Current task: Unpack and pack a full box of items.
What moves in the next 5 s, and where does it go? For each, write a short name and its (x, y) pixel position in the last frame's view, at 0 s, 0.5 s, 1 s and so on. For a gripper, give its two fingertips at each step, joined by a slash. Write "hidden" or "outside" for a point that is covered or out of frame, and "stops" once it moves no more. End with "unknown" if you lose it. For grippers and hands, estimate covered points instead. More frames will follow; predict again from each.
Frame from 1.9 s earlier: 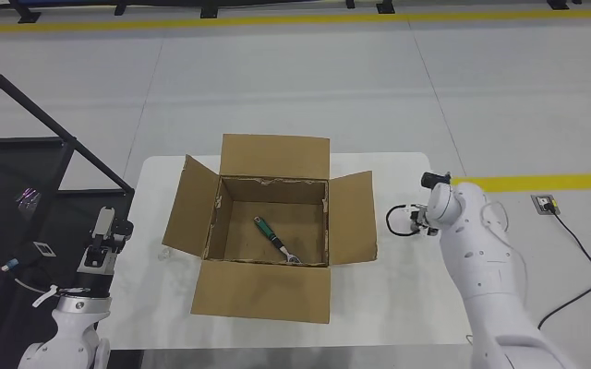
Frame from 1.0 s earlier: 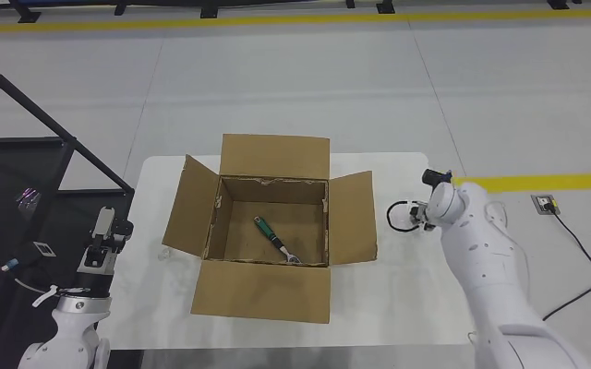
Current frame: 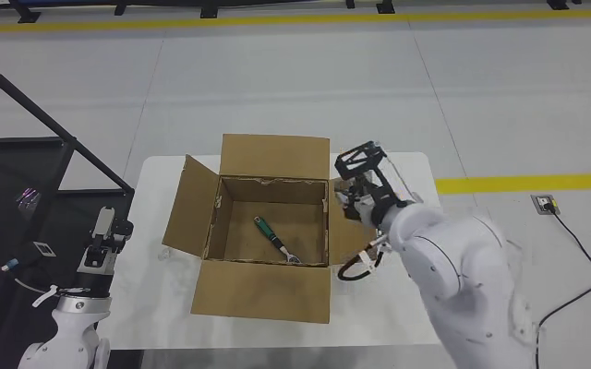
small round spool: (347, 198) hidden hidden hidden (293, 235) stops
robot's left gripper: (119, 221)/(107, 210) (119, 221)/(107, 210) (119, 221)/(107, 210) (119, 221)/(107, 210) (134, 223)/(129, 209) (179, 231)/(187, 227) (194, 237)/(207, 238) (206, 237)/(220, 234) (215, 234)/(236, 228) (220, 234)/(244, 228) (218, 232)/(240, 224)
robot's right gripper: (340, 194)/(351, 188) (280, 221)/(288, 214) (288, 240)/(296, 235) (282, 244)/(301, 231) (260, 222)/(280, 208) (232, 204)/(266, 185) (225, 206)/(272, 180) (253, 181)/(293, 167) (345, 191)/(367, 191) (355, 200)/(372, 203) (306, 217)/(321, 203)

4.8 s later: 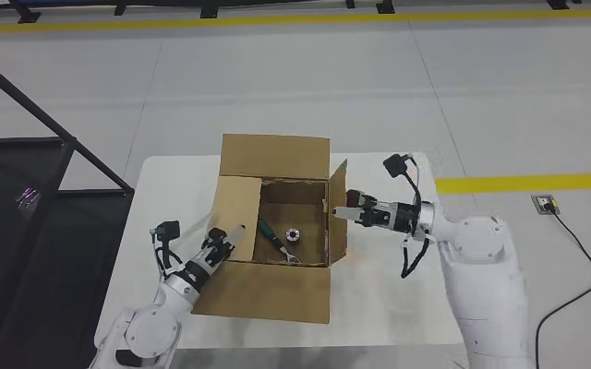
brown cardboard box: (269, 228) (268, 228) (267, 228) (267, 226) (268, 216) (269, 208) (269, 208) (269, 208) (269, 218) (268, 227) (268, 227)
robot's left gripper: (219, 234)/(243, 227) (194, 226)/(209, 215) (175, 263)/(177, 253) (201, 292)/(203, 288) (205, 295)/(194, 293) (209, 267)/(188, 252) (216, 239)/(202, 215) (218, 235)/(207, 210) (218, 236)/(208, 210) (218, 230)/(214, 206) (219, 223)/(217, 202)
robot's right gripper: (335, 213)/(345, 200) (278, 220)/(300, 208) (266, 221)/(298, 206) (262, 220)/(294, 204) (261, 212)/(292, 198) (298, 172)/(316, 172) (313, 146)/(334, 163) (319, 138)/(337, 163) (320, 137)/(326, 159) (322, 159)/(321, 174) (310, 172)/(311, 195)

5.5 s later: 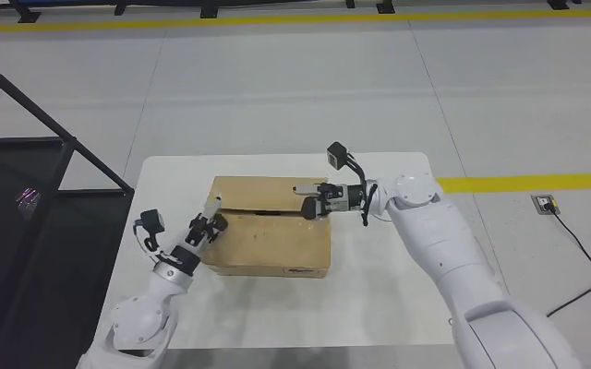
clear tape strip: (186, 235) (186, 235) (186, 235) (186, 235) (181, 231) (178, 227) (177, 226) (175, 225) (181, 221) (181, 207) (170, 203)
robot's left gripper: (218, 217)/(217, 199) (170, 222)/(143, 197) (170, 231)/(144, 204) (188, 257)/(169, 227) (196, 232)/(173, 200) (178, 223)/(142, 197) (179, 227)/(145, 198) (184, 240)/(159, 210) (200, 229)/(182, 193) (199, 214)/(173, 179) (189, 206)/(154, 175)

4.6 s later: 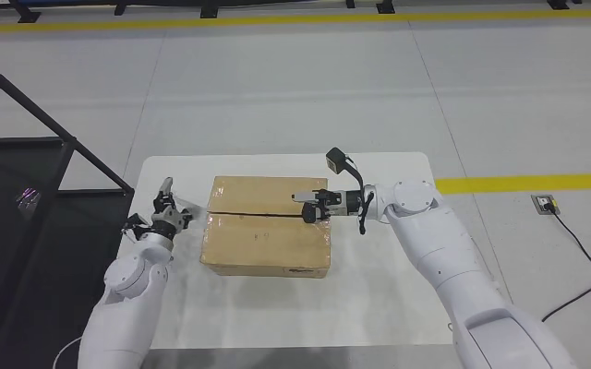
clear tape strip: (181, 204) (167, 203) (151, 203) (133, 204) (137, 194) (177, 188) (238, 181) (252, 189) (248, 193) stops
robot's left gripper: (196, 210)/(167, 177) (188, 206)/(150, 175) (176, 211)/(131, 186) (163, 212)/(115, 195) (162, 206)/(115, 190) (176, 196)/(136, 178) (210, 198)/(187, 178) (212, 197)/(189, 176) (194, 208)/(163, 189) (165, 230)/(127, 216) (174, 230)/(137, 214)
robot's right gripper: (293, 195)/(303, 212) (290, 196)/(302, 213) (286, 190)/(298, 211) (281, 187)/(297, 210) (280, 188)/(297, 212) (283, 188)/(299, 212) (295, 181)/(301, 201) (296, 168)/(305, 188) (292, 164)/(308, 177) (288, 173)/(312, 178) (280, 180)/(317, 160)

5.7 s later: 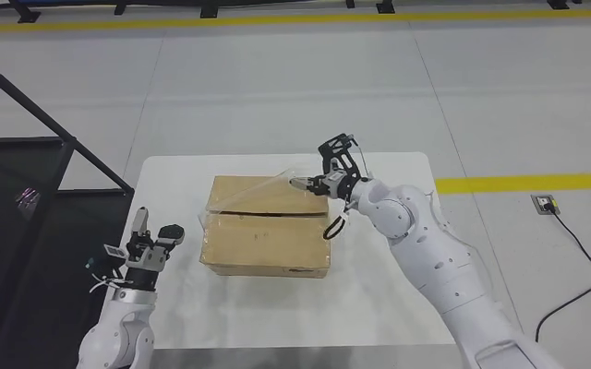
robot's left gripper: (176, 228)/(140, 210) (179, 228)/(143, 209) (176, 229)/(140, 210) (177, 229)/(141, 210) (174, 230)/(138, 212) (174, 230)/(138, 212) (176, 229)/(140, 210) (173, 229)/(137, 209) (176, 231)/(151, 210) (193, 226)/(185, 204) (195, 210)/(195, 210)
robot's right gripper: (288, 184)/(324, 162) (280, 194)/(314, 151) (287, 182)/(307, 156) (282, 183)/(304, 153) (279, 180)/(306, 143) (276, 178)/(298, 149) (279, 175)/(291, 158) (281, 175)/(300, 162) (275, 175)/(311, 163) (269, 175)/(305, 162) (269, 178)/(305, 163)

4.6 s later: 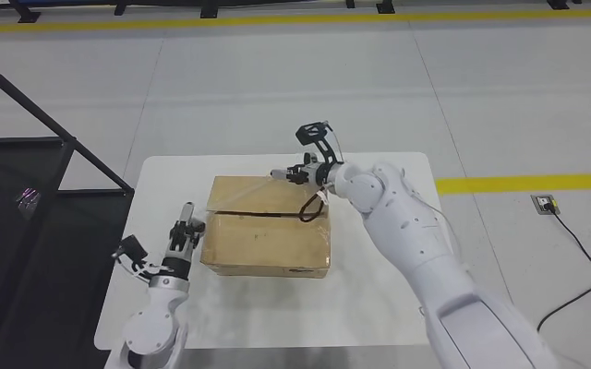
clear tape strip: (237, 196) (238, 197) (241, 200) (240, 217) (233, 221) (233, 213) (234, 220) (231, 224) (218, 221) (206, 218) (199, 217)
robot's left gripper: (194, 223)/(188, 203) (195, 209)/(195, 209) (199, 201)/(199, 201) (200, 219)/(200, 219) (179, 227)/(179, 227) (180, 218)/(180, 217) (190, 214)/(190, 214) (187, 216)/(187, 216) (187, 205)/(186, 205) (173, 201)/(173, 201) (169, 200)/(169, 200)
robot's right gripper: (269, 175)/(305, 161) (270, 178)/(305, 165) (275, 194)/(293, 189) (275, 205)/(288, 205) (276, 201)/(291, 207) (280, 176)/(286, 184) (320, 187)/(298, 218) (322, 200)/(310, 227) (326, 212)/(308, 233) (305, 223)/(288, 257) (299, 225)/(280, 258)

